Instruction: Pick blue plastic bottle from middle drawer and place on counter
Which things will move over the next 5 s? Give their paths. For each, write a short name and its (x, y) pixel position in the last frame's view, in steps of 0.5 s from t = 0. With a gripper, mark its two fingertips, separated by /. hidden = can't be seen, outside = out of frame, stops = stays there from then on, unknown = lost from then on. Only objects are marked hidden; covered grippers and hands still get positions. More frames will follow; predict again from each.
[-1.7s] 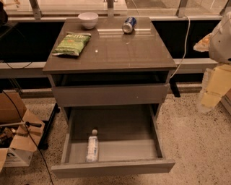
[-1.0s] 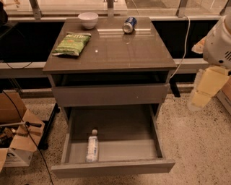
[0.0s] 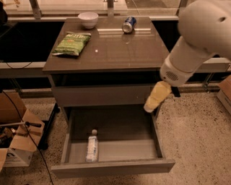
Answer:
robot gripper: (146, 110)/(178, 64) (143, 115)/(175, 76) (132, 119)/(166, 89) (118, 124)/(152, 102) (102, 131)/(138, 119) (102, 131)/(137, 120) (97, 129)/(131, 125) (92, 127)/(124, 130) (86, 130)/(117, 135) (82, 134)/(111, 140) (82, 138)/(105, 143)

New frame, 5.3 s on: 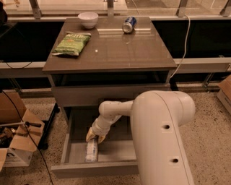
plastic bottle with blue label: (92, 147) (91, 148) (89, 149) (83, 142) (80, 139) (79, 139) stops
robot gripper: (87, 141)/(99, 143) (86, 141)/(97, 144) (84, 142)/(95, 145) (92, 141)/(96, 142) (102, 139)/(105, 140) (110, 136)/(113, 138) (108, 134)/(115, 138) (91, 131)/(114, 139) (83, 130)/(112, 139) (77, 130)/(107, 138) (67, 128)/(99, 134)

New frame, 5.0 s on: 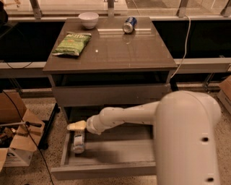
robot gripper: (67, 128)/(99, 134) (63, 128)/(95, 134) (63, 129)/(94, 136) (65, 131)/(96, 139) (68, 133)/(92, 141) (69, 135)/(86, 141) (68, 135)/(80, 141) stops

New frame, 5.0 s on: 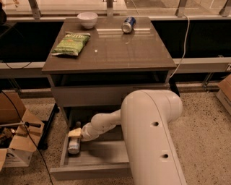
robot gripper: (68, 135)/(80, 141) (68, 135)/(85, 141) (67, 137)/(93, 142) (64, 134)/(94, 142) (65, 134)/(95, 142) (65, 134)/(95, 142) (65, 134)/(95, 142) (67, 135)/(93, 142) (69, 135)/(86, 141) (70, 135)/(81, 141) (73, 136)/(83, 141)

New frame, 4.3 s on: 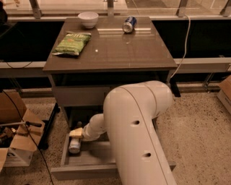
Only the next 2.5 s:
plastic bottle with blue label: (77, 138) (78, 138) (79, 138) (81, 138) (82, 139) (79, 143)
robot gripper: (69, 135)/(81, 141) (72, 136)/(82, 141) (74, 136)/(84, 141) (76, 137)/(85, 141) (79, 137)/(86, 141) (81, 136)/(86, 139)

